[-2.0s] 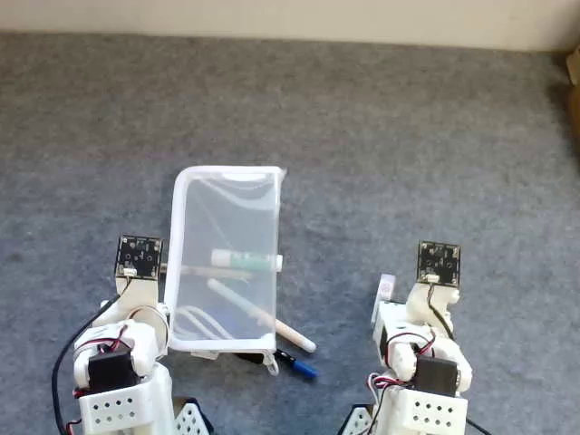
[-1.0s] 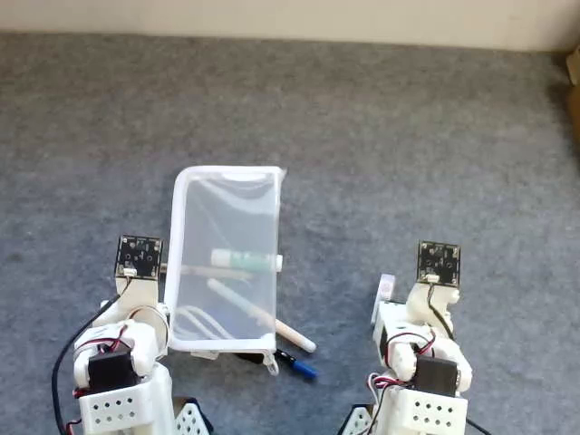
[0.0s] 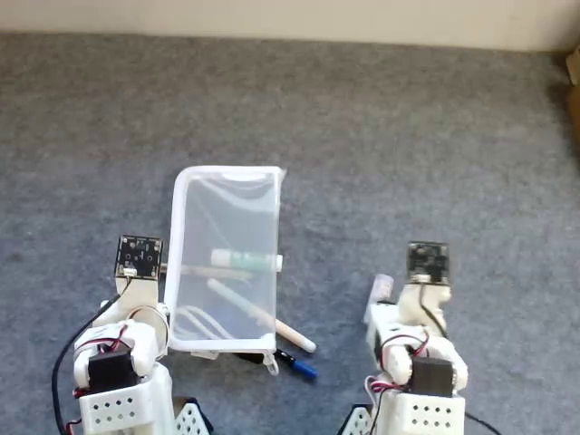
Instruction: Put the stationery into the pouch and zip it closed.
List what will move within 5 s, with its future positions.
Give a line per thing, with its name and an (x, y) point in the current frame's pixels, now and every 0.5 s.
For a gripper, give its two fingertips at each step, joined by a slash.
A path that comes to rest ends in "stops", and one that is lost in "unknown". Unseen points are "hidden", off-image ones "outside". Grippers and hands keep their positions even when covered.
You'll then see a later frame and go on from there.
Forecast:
right gripper: (391, 317)/(402, 319) (364, 315)/(383, 319) (337, 314)/(364, 319) (307, 328)/(337, 334) (295, 337)/(322, 344) (295, 337)/(322, 344) (291, 336)/(318, 345) (282, 333)/(307, 346) (274, 330)/(297, 348) (268, 343)/(285, 360) (256, 354)/(274, 369)

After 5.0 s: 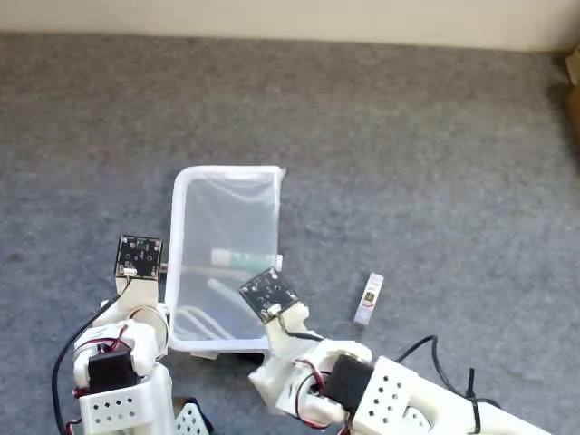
translucent white zipper pouch: (225, 259) (220, 252) (218, 248) (218, 247) (218, 247) (215, 245) (218, 242) (233, 245) (232, 227) (230, 221) (229, 217)
right gripper: (256, 354)/(274, 369) (242, 349)/(258, 361) (245, 348)/(256, 356) (247, 346)/(253, 353) (251, 342)/(256, 348) (274, 321)/(279, 327) (282, 300)/(287, 306) (305, 293)/(312, 298) (318, 254)/(325, 258) stops

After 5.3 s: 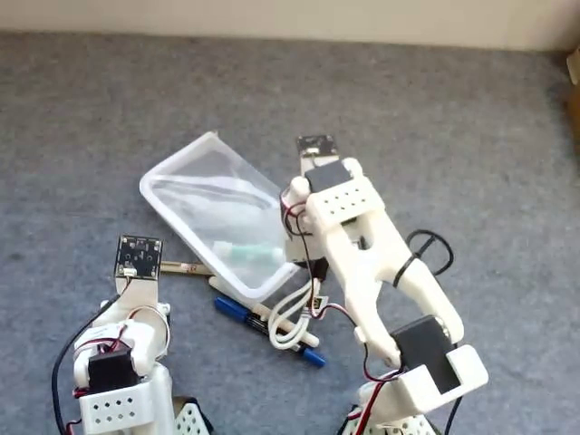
translucent white zipper pouch: (227, 216) (226, 212) (225, 209) (225, 209) (223, 205) (226, 192) (232, 163) (266, 130) (282, 83) (236, 131) (230, 162)
right gripper: (319, 256)/(327, 258) (318, 258)/(327, 260) (318, 260)/(326, 261) (318, 257)/(326, 258) (315, 239)/(324, 240) (308, 198)/(316, 199) (296, 134)/(304, 133) (325, 79)/(333, 78) (296, 63)/(303, 58) (245, 130)/(250, 125) (234, 180)/(238, 174)

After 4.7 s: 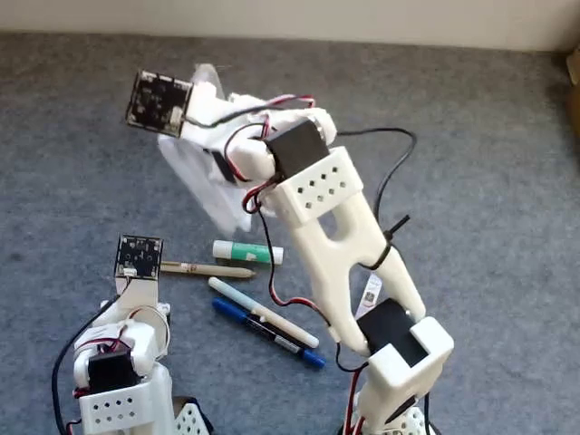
translucent white zipper pouch: (217, 150) (231, 161) (230, 164) (227, 172) (226, 177) (226, 177) (226, 177) (226, 177) (218, 177) (213, 180) (211, 178)
left gripper: (151, 316)/(160, 316) (151, 316)/(160, 316) (154, 316)/(163, 316) (159, 314)/(168, 315) (162, 313)/(171, 314) (122, 278)/(131, 277) (77, 227)/(84, 227) (85, 218)/(127, 201) (124, 211)/(170, 205) (139, 220)/(183, 220) (130, 224)/(174, 222)
right gripper: (224, 158)/(228, 151) (235, 177)/(239, 171) (229, 182)/(235, 176) (220, 196)/(225, 191) (219, 200)/(225, 195) (219, 200)/(225, 195) (219, 200)/(225, 195) (219, 200)/(225, 195) (219, 217)/(225, 212) (215, 223)/(220, 217) (213, 232)/(218, 227)

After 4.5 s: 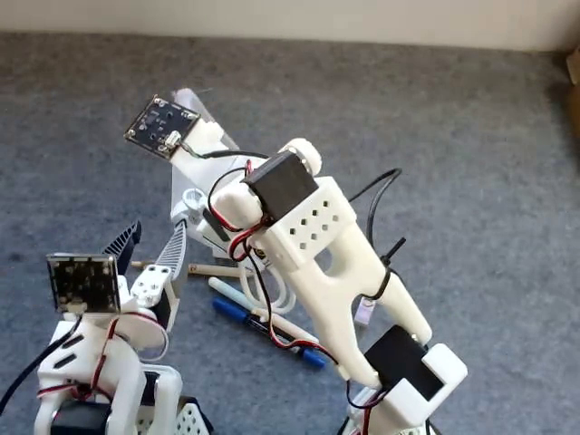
translucent white zipper pouch: (213, 180) (211, 178) (210, 176) (208, 173) (205, 185) (205, 199) (209, 206) (216, 208) (232, 211) (253, 211) (257, 206)
left gripper: (139, 220)/(183, 220) (130, 224)/(174, 222) (121, 229)/(164, 224) (111, 233)/(155, 226) (108, 250)/(149, 245) (109, 267)/(146, 265) (110, 271)/(145, 269) (121, 274)/(156, 271) (149, 280)/(193, 282) (158, 277)/(202, 279) (170, 268)/(215, 271)
right gripper: (215, 223)/(220, 217) (213, 232)/(218, 227) (211, 241)/(217, 236) (209, 250)/(215, 245) (235, 270)/(240, 264) (265, 288)/(269, 282) (282, 289)/(285, 283) (290, 286)/(294, 280) (295, 285)/(298, 279) (299, 284)/(303, 277) (296, 289)/(300, 283)

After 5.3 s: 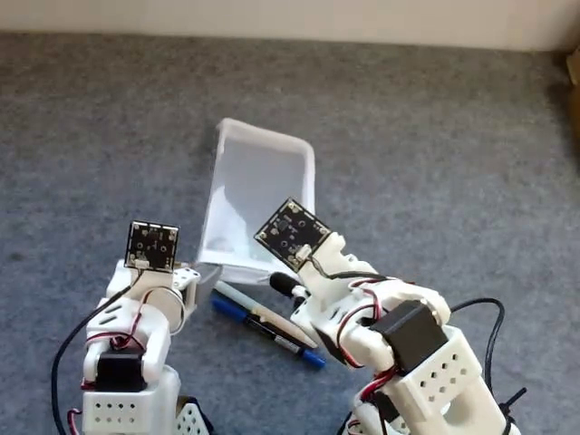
translucent white zipper pouch: (259, 203) (246, 215) (224, 221) (217, 224) (209, 224) (200, 223) (194, 220) (192, 212) (191, 196) (190, 194) (189, 192)
left gripper: (178, 263)/(222, 266) (180, 255)/(188, 256) (162, 263)/(170, 264) (152, 263)/(160, 264) (147, 261)/(155, 262) (140, 257)/(149, 258) (132, 241)/(140, 241) (127, 221)/(135, 221) (125, 190)/(133, 190) (125, 186)/(134, 186) (126, 182)/(134, 182)
right gripper: (295, 293)/(298, 286) (293, 290)/(296, 284) (295, 290)/(298, 284) (308, 295)/(313, 288) (328, 289)/(346, 287) (347, 284)/(376, 285) (364, 281)/(394, 280) (378, 282)/(408, 282) (371, 287)/(404, 288) (365, 285)/(398, 289) (359, 283)/(392, 289)

